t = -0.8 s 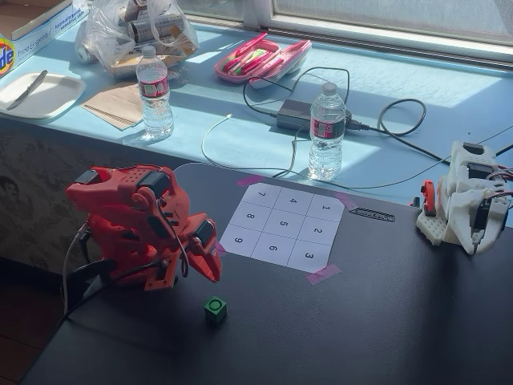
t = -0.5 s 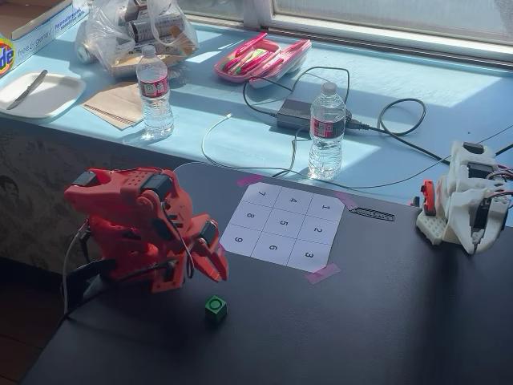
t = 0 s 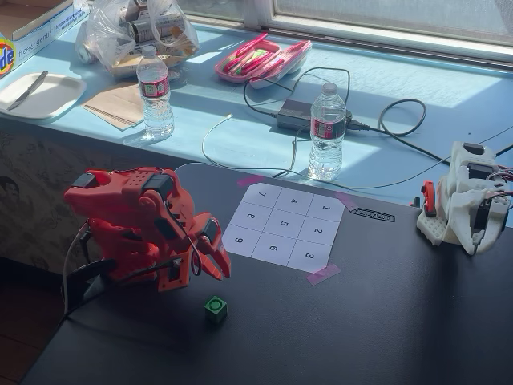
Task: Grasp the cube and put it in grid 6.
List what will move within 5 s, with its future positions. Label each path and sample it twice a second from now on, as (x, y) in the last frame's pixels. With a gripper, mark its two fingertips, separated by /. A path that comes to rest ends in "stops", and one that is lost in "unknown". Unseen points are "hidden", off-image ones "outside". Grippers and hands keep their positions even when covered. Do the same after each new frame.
green cube: (216, 310) (216, 310) (216, 310) (216, 310) (216, 310) (215, 309) (237, 271) (255, 253) (271, 242) stops
gripper: (212, 280)/(216, 280) (224, 261)/(249, 268) (207, 276)/(233, 300) (201, 298)/(226, 326) (204, 308)/(225, 333) (206, 311)/(215, 320) (215, 292)/(223, 298) (278, 228)/(288, 227) (263, 252)/(273, 251) (262, 252)/(271, 251) (271, 238)/(320, 227)

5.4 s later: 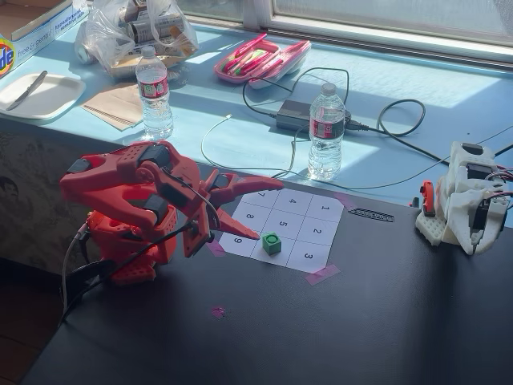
gripper: (257, 235)/(292, 207) (223, 281)/(244, 278) (222, 281)/(223, 281) stops

